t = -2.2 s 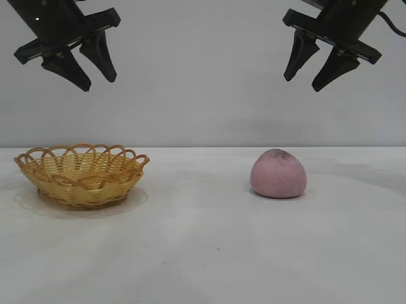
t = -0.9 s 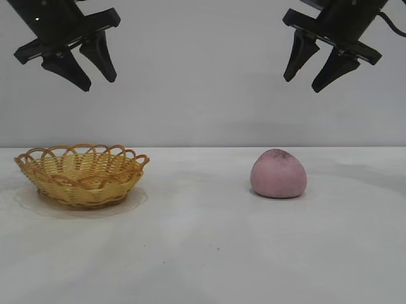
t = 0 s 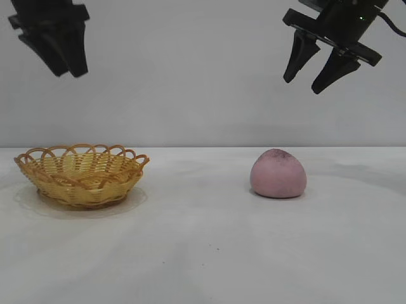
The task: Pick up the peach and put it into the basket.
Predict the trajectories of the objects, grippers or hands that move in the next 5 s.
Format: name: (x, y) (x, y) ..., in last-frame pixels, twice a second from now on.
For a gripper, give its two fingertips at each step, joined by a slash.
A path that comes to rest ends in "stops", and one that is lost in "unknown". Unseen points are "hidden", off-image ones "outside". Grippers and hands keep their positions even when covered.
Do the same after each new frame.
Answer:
yellow wicker basket: (82, 176) (82, 176) (82, 176) (82, 175) (101, 165) (146, 154) (172, 159) (175, 166) (174, 171) (171, 173) (171, 173)
left gripper: (60, 75)/(80, 76) (29, 99)/(49, 100) (30, 138)/(47, 139) (43, 153)/(54, 154) (61, 144)/(66, 145) (92, 131)/(97, 131) (112, 139)/(119, 138) (109, 153)/(116, 152) (95, 164)/(117, 159) (60, 141)/(108, 133) (17, 56)/(55, 58)

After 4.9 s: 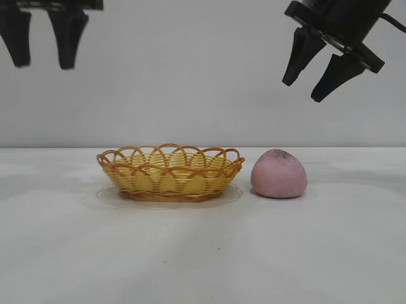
left gripper: (22, 65)/(67, 68) (0, 29)/(20, 30) outside outside outside outside outside outside outside outside outside
right gripper: (286, 84)/(315, 101) (287, 77)/(316, 93) (287, 77)/(316, 93) (287, 77)/(316, 93) (287, 77)/(316, 93) (287, 77)/(316, 93) (291, 78)/(320, 94) (290, 85)/(319, 100) (269, 105)/(298, 112) (268, 137)/(295, 139) (272, 158)/(294, 157)

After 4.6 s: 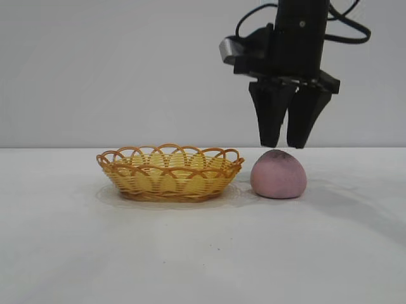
pink peach: (278, 174) (278, 175) (279, 175) (255, 137) (222, 88) (186, 113) (175, 145) (173, 158) (173, 166) stops
right gripper: (268, 146)/(296, 148) (273, 160)/(293, 159) (280, 169)/(292, 166) (258, 129)/(269, 125) (226, 78)/(238, 74) (189, 104)/(199, 100) (176, 136)/(188, 132) (168, 139)/(189, 138) (182, 125)/(210, 126) (252, 109)/(279, 110) (325, 76)/(348, 79)

